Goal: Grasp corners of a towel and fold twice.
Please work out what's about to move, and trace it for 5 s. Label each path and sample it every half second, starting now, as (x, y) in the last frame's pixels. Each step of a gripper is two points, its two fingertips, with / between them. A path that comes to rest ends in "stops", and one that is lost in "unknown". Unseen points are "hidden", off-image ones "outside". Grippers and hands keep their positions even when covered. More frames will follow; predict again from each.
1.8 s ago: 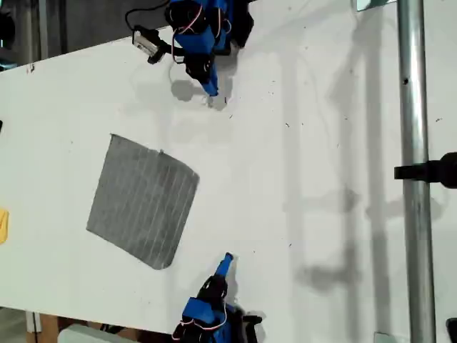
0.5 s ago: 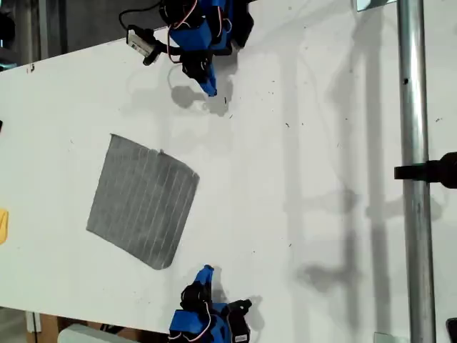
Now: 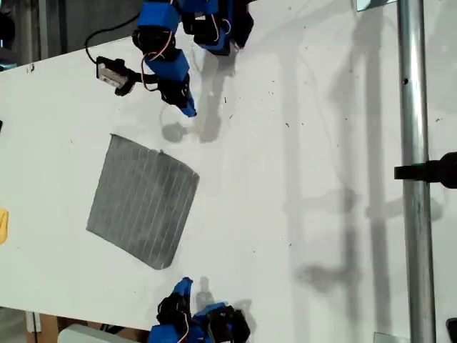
grey striped towel: (143, 200) (143, 200) (143, 200) (143, 200) (144, 199) (147, 197) (149, 193) (150, 192) stops
robot's left gripper: (188, 278)/(188, 278) (159, 284)/(159, 284) (155, 287)/(155, 287) (158, 287)/(158, 287) (160, 287)/(160, 287) (159, 288)/(159, 288) (159, 288)/(159, 288) (164, 280)/(164, 280) (155, 270)/(156, 252) (156, 259)/(158, 241) (167, 252)/(170, 235)
robot's right gripper: (191, 109)/(191, 109) (167, 150)/(167, 150) (165, 161)/(169, 178) (178, 166)/(184, 184) (182, 161)/(188, 176) (193, 150)/(201, 165) (196, 147)/(198, 152) (197, 148)/(198, 148) stops

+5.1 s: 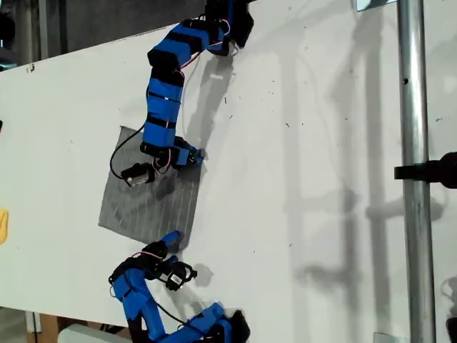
grey striped towel: (152, 189) (152, 187) (169, 189) (197, 189) (216, 186) (196, 184) (180, 183) (188, 182) stops
robot's left gripper: (172, 253)/(176, 235) (175, 248)/(176, 243) (181, 245)/(181, 244) (228, 249)/(228, 249) (251, 251)/(251, 250) (198, 234)/(198, 234) (161, 232)/(161, 232) (183, 232)/(183, 232) (187, 235)/(188, 230) (181, 265)/(181, 250) (215, 266)/(213, 258)
robot's right gripper: (198, 147)/(198, 147) (199, 146)/(199, 146) (204, 142)/(204, 143) (235, 130)/(235, 130) (256, 123)/(256, 124) (196, 130)/(197, 130) (160, 124)/(160, 125) (189, 128)/(189, 128) (195, 127)/(196, 129) (186, 90)/(189, 112) (217, 71)/(212, 94)

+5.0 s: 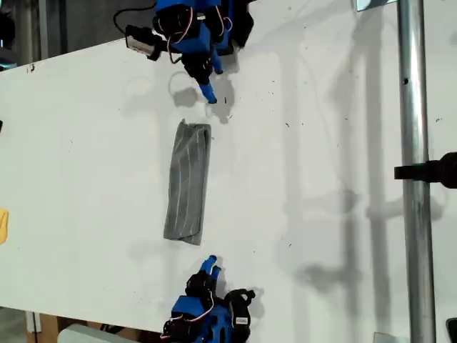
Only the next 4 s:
grey striped towel: (188, 183) (188, 183) (187, 180) (190, 152) (197, 141) (194, 154) stops
robot's left gripper: (215, 266)/(213, 258) (218, 261)/(218, 261) (218, 263)/(218, 262) (218, 263)/(218, 262) (218, 263)/(218, 262) (218, 263)/(218, 262) (218, 263)/(218, 263) (218, 263)/(218, 263) (225, 264)/(226, 263)
robot's right gripper: (217, 71)/(212, 94) (201, 94)/(194, 119) (195, 127)/(188, 148) (192, 93)/(192, 94) (188, 122)/(188, 122) (181, 147)/(180, 153) (129, 136)/(117, 173) (182, 92)/(172, 123) (201, 90)/(199, 95)

